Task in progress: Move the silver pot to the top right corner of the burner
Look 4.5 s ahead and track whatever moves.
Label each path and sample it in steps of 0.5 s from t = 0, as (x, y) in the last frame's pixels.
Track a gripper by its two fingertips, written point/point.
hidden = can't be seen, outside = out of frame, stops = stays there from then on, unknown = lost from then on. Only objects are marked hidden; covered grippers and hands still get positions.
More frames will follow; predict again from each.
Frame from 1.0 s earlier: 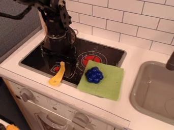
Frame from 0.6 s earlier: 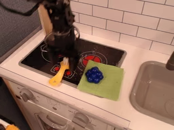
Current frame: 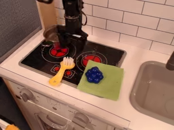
silver pot: (57, 34) (57, 34) (57, 34) (57, 34) (57, 34) (57, 35) (63, 37) (81, 42) (99, 47) (114, 51)
black robot gripper: (63, 47)/(80, 52) (67, 45)/(82, 50) (63, 39)/(78, 44) (60, 33)/(74, 39) (63, 38)/(74, 42) (67, 39)/(72, 43) (72, 39)/(77, 43) (88, 45)/(96, 50) (105, 50)/(115, 56) (118, 54)/(130, 61)

